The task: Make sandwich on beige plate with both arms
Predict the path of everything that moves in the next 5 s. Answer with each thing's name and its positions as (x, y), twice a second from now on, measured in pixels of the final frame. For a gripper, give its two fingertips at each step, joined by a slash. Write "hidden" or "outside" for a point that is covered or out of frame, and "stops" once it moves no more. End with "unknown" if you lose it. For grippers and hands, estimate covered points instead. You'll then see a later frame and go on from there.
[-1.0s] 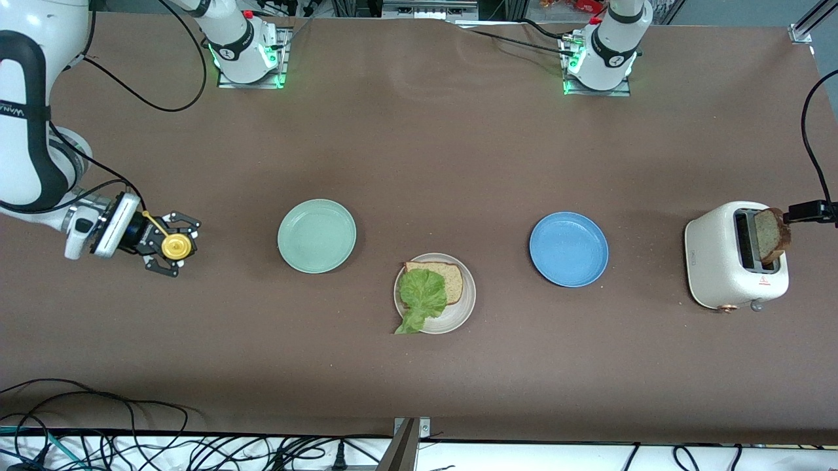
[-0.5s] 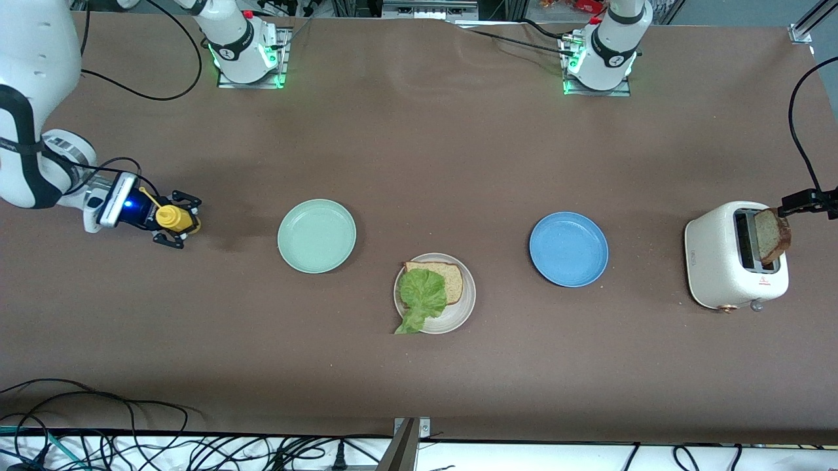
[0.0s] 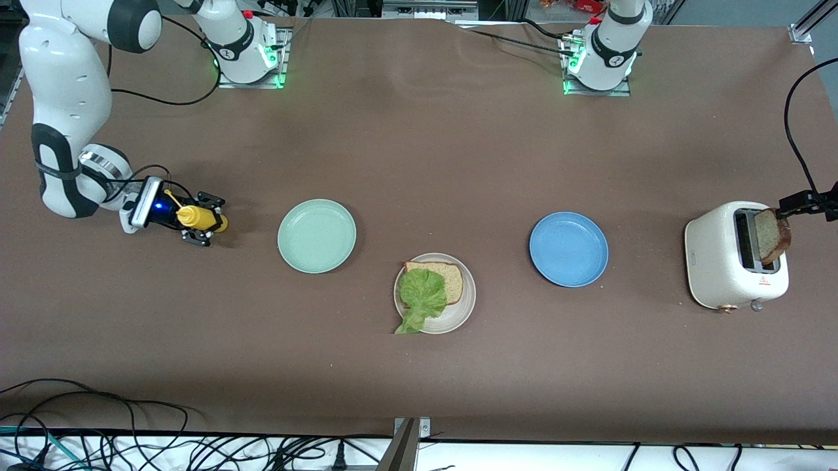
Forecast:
bread slice: (771, 235) (773, 236) (774, 236) (774, 236) (763, 232) (658, 223) (539, 221) (459, 239) (427, 258) (424, 273) (426, 275)
robot's left gripper: (778, 215)/(825, 217) (764, 219)/(807, 220) (755, 229)/(773, 230) (773, 226)/(778, 227) (784, 217)/(788, 218) (663, 208)/(667, 210) (535, 207)/(537, 208) (452, 231)/(454, 231) (426, 248)/(428, 249) (427, 263)/(429, 263) (427, 266)/(438, 267)
robot's right gripper: (229, 227)/(229, 226) (231, 234)/(234, 225) (219, 239)/(228, 215) (201, 219)/(208, 194) (157, 214)/(163, 188) (128, 236)/(131, 208) (107, 251)/(109, 228) (92, 252)/(97, 242) (50, 226)/(86, 225) (38, 224)/(82, 226) (49, 202)/(93, 208)

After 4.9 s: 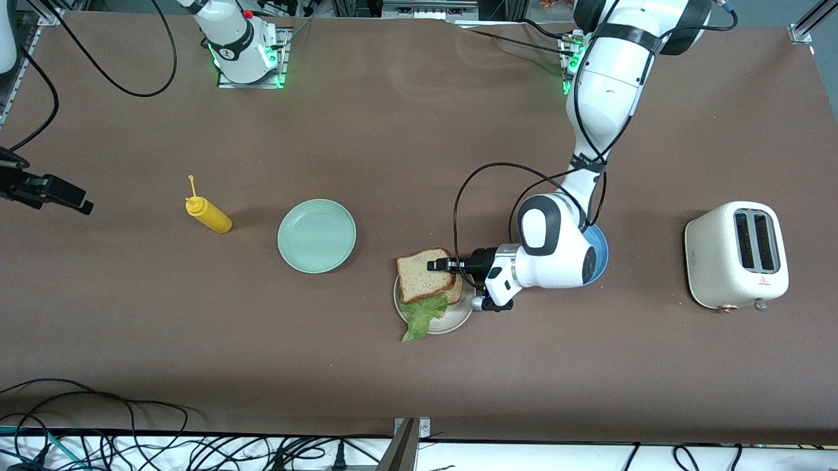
robot's left gripper: (427, 265)/(434, 266) (438, 277)/(459, 277) (484, 290)/(507, 292) (545, 275)/(575, 277) (607, 232)/(645, 238) (643, 205)/(686, 210) (660, 180)/(703, 184) (685, 161)/(730, 163) (707, 154)/(758, 156) (707, 151)/(758, 157) (727, 149)/(778, 161)
robot's right gripper: (44, 204)/(89, 209) (52, 209)/(97, 216) (29, 203)/(75, 212) (14, 203)/(63, 212) outside/(43, 207) outside/(23, 201) (32, 182)/(77, 196) (57, 187)/(102, 200) stops

